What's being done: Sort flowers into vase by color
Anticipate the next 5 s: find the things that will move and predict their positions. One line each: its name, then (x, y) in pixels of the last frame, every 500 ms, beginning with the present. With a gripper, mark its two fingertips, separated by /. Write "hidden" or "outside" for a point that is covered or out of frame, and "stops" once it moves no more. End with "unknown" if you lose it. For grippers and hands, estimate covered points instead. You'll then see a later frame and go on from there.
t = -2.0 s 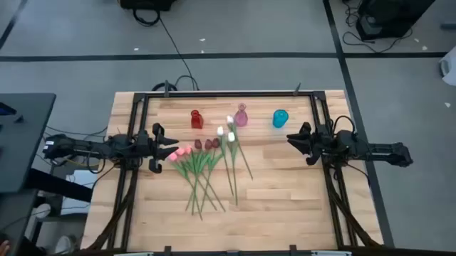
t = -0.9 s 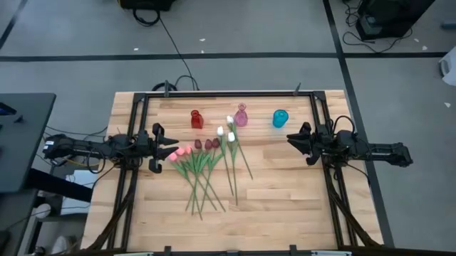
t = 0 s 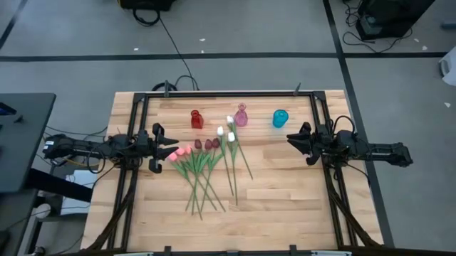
dark red tulip: (210, 169) (210, 169) (210, 169) (210, 169) (210, 169) (210, 169) (210, 169) (209, 168) (209, 168) (209, 165) (228, 141)
robot's left gripper: (179, 142)/(179, 148) (176, 139)/(175, 145) (185, 130)/(187, 135) (211, 157)/(213, 161) (202, 167)/(206, 169) (206, 171)/(210, 173) (212, 171)/(216, 173) (210, 168)/(214, 171) (206, 166)/(210, 169) (208, 169)/(208, 170) (213, 157)/(213, 157)
robot's right gripper: (288, 140)/(287, 136) (289, 132)/(289, 128) (298, 124)/(298, 120) (285, 131)/(286, 127) (275, 141)/(275, 136) (271, 140)/(271, 134) stops

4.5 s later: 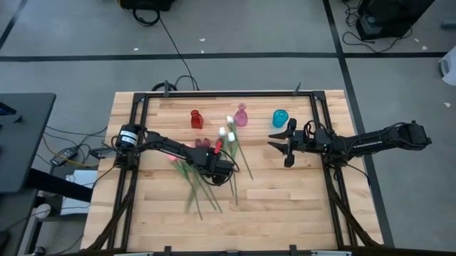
dark red tulip: (209, 165) (228, 141) (246, 118) (257, 88) (257, 77) (252, 75) (251, 90) (249, 101) stops
dark red tulip: (199, 168) (202, 166) (205, 164) stops
robot's left gripper: (208, 169)/(208, 170) (213, 157)/(213, 157) (245, 126)/(245, 126) (255, 90)/(255, 91) (253, 84)/(253, 84) (249, 83)/(249, 83) (245, 96)/(246, 99) (235, 99)/(238, 105) (216, 142)/(220, 147) (206, 168)/(212, 173) (203, 163)/(208, 168)

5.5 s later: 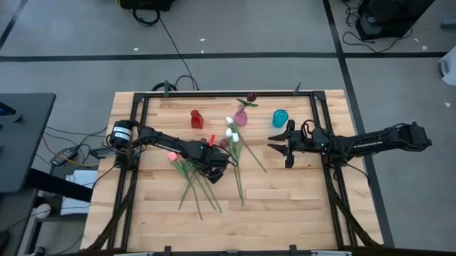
dark red tulip: (207, 163) (216, 140) (222, 124) (222, 115) (228, 84) (236, 67) (238, 69) (245, 82) (247, 92) (247, 96) (247, 96)
white tulip: (243, 141) (246, 136) (248, 132) stops
robot's left gripper: (206, 166)/(207, 167) (215, 144)/(215, 144) (221, 131)/(221, 131) (214, 123)/(214, 123) (229, 89)/(229, 89) (238, 76)/(238, 76) (239, 77)/(239, 77) (246, 95)/(247, 96) (236, 100)/(240, 106) (205, 147)/(210, 151) (199, 149)/(205, 153)

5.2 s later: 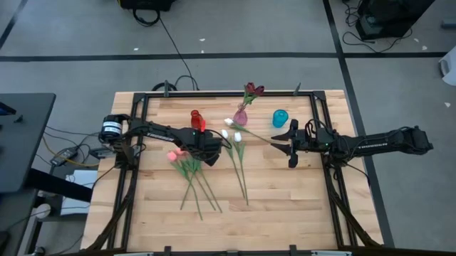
dark red tulip: (195, 169) (195, 169) (195, 165) (199, 148) (212, 119) (224, 90) (228, 81) (232, 82) (239, 94) (237, 99) (236, 100)
robot's left gripper: (199, 147)/(205, 151) (201, 148)/(203, 150) (201, 147)/(204, 150) (211, 145)/(211, 145) (232, 101)/(232, 102) (227, 79)/(227, 79) (225, 71)/(225, 71) (228, 70)/(228, 70) (240, 87)/(240, 88) (231, 94)/(238, 102) (204, 141)/(213, 145)

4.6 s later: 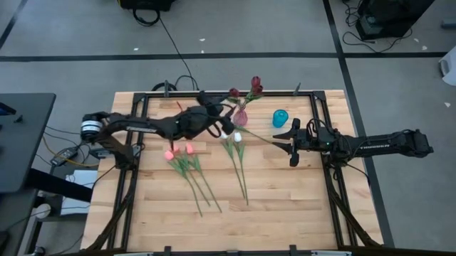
pink tulip: (201, 174) (201, 174) (201, 174) (200, 173) (199, 172) (197, 169) (192, 136) (188, 96) (188, 84) (191, 91) (195, 95)
pink tulip: (188, 170) (188, 170) (188, 170) (188, 170) (188, 169) (177, 170) stops
pink tulip: (185, 177) (185, 177) (185, 177) (185, 177) (185, 177) (173, 178) stops
robot's left gripper: (226, 96)/(235, 106) (196, 149)/(205, 153) (188, 165)/(196, 166) (191, 163)/(199, 164) (190, 161)/(196, 162) (197, 159)/(197, 159) (206, 144)/(206, 144) (188, 94)/(188, 94) (183, 76)/(183, 76) (190, 80)/(190, 80) (191, 99)/(194, 101)

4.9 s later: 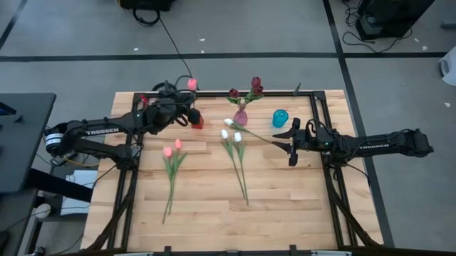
pink tulip: (194, 96) (197, 92) (202, 89) stops
pink tulip: (175, 171) (175, 171) (175, 171) (175, 171) (175, 171) (177, 168) (184, 143) (192, 92) (191, 78) (195, 81) (197, 91)
pink tulip: (170, 178) (170, 178) (170, 178) (170, 178) (170, 178) (165, 176) (159, 173) stops
robot's left gripper: (192, 96)/(193, 97) (188, 107)/(195, 113) (173, 148)/(181, 151) (175, 156)/(184, 159) (178, 149)/(186, 152) (179, 152)/(183, 153) (201, 134)/(201, 134) (193, 85)/(193, 85) (190, 68)/(190, 68) (196, 71)/(196, 71) (193, 90)/(197, 94)

